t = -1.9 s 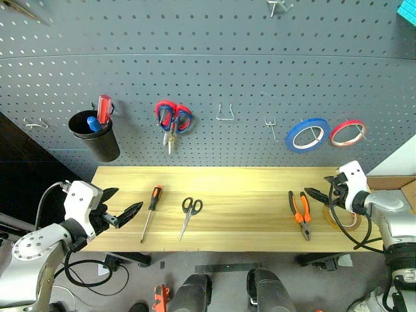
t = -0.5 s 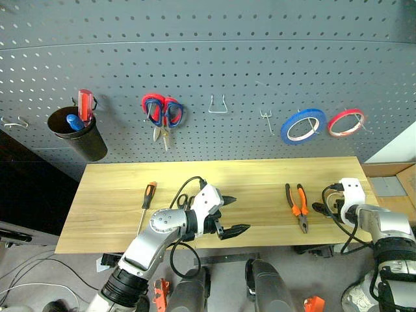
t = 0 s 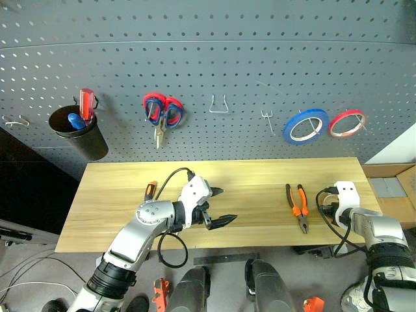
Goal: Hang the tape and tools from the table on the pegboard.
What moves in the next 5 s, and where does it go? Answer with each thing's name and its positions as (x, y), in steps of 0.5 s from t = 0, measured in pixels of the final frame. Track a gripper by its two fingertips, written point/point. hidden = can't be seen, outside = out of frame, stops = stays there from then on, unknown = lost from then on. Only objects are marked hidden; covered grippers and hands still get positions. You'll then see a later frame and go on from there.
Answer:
yellow tape roll: (339, 205) (311, 189) (276, 128) (252, 137) (250, 145) (253, 141) (255, 138) (258, 136) (260, 135) (266, 136) hidden
orange and black pliers: (298, 207) (295, 205) (291, 207) (286, 208) (286, 208) (288, 206) (290, 204) (292, 200) (238, 120) (187, 47) (213, 57)
black-handled scissors: hidden (183, 214) (180, 218) (178, 220) (178, 221) (179, 219) (179, 217) (180, 215) (181, 213) (185, 211) (185, 212)
left gripper: (224, 190)/(237, 216) (212, 157)/(229, 180) (203, 151)/(226, 172) (192, 152)/(214, 172) (192, 154)/(215, 174) (195, 165)/(217, 186) (198, 175)/(218, 198) (200, 181)/(218, 204) (171, 145)/(198, 162) (149, 132)/(185, 143) (168, 151)/(199, 165)
right gripper: (320, 208)/(328, 205) (296, 203)/(304, 197) (257, 144)/(266, 139) (237, 153)/(244, 148) (231, 151)/(246, 147) (250, 170)/(262, 167) (269, 189)/(279, 186) (285, 203)/(292, 202) (235, 144)/(247, 128) (180, 70)/(202, 53) (203, 72)/(224, 62)

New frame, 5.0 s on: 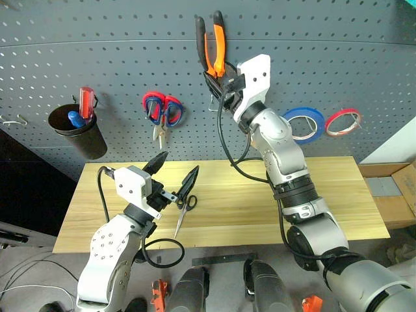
orange and black pliers: (213, 57) (211, 83) (221, 91) (221, 94) (219, 94) (219, 95) (219, 96) (221, 95) (230, 94) stops
black-handled scissors: (185, 212) (185, 212) (185, 211) (183, 212) (182, 212) (182, 213) (178, 211) (174, 206) (166, 147) (161, 136) (159, 133)
left gripper: (168, 151)/(199, 165) (164, 153)/(196, 166) (156, 168)/(185, 177) (154, 194)/(182, 202) (158, 212)/(184, 218) (168, 216)/(185, 219) (174, 215)/(179, 215) (170, 211)/(174, 212) (162, 156)/(168, 157) (160, 143)/(165, 144) (158, 141)/(163, 142)
right gripper: (203, 72)/(224, 62) (204, 96)/(223, 88) (209, 109)/(234, 94) (214, 169)/(232, 147) (215, 219)/(226, 193) (214, 229)/(225, 201) (213, 226)/(224, 198) (212, 218)/(223, 191) (199, 180)/(213, 147) (196, 166)/(210, 132) (195, 170)/(207, 135)

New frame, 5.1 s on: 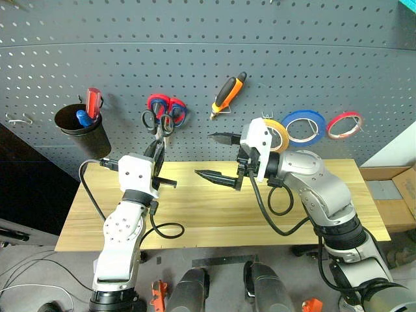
yellow tape roll: (270, 136) (270, 137) (268, 139) (262, 140) (263, 139) (263, 139) (263, 140) (267, 141) stops
black-handled scissors: (159, 132) (161, 135) (163, 131) (160, 129) (161, 127) (162, 130) (163, 131) stops
black and orange screwdriver: hidden hidden hidden hidden (146, 209) (146, 210) (146, 202) (128, 149) (60, 48) (68, 69) (74, 93)
left gripper: (157, 140)/(163, 141) (160, 143)/(165, 144) (159, 140)/(169, 141) (141, 154)/(167, 154) (129, 193)/(154, 194) (134, 203)/(154, 204) (145, 197)/(153, 197) (123, 146)/(132, 147) (51, 52)/(70, 51) (61, 70)/(77, 70) (53, 81)/(80, 83)
right gripper: (194, 171)/(207, 136) (186, 163)/(199, 126) (181, 155)/(195, 117) (182, 164)/(196, 125) (188, 187)/(197, 149) (202, 217)/(207, 186) (200, 219)/(206, 186) (188, 209)/(193, 171) (155, 154)/(168, 113) (158, 137)/(179, 101) (168, 144)/(185, 107)

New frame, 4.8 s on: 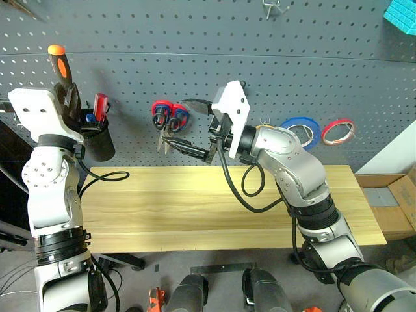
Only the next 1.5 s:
yellow tape roll: (266, 142) (266, 142) (263, 142) (258, 142)
orange and black pliers: (229, 102) (229, 103) (228, 105) (220, 107)
black and orange screwdriver: (67, 82) (84, 111) (85, 113) (78, 118)
left gripper: (60, 83)/(74, 83) (43, 78)/(90, 84) (136, 159)/(161, 172) (119, 199)/(144, 203)
right gripper: (162, 137)/(181, 101) (177, 155)/(191, 116) (235, 170)/(252, 151) (279, 201)/(302, 195)

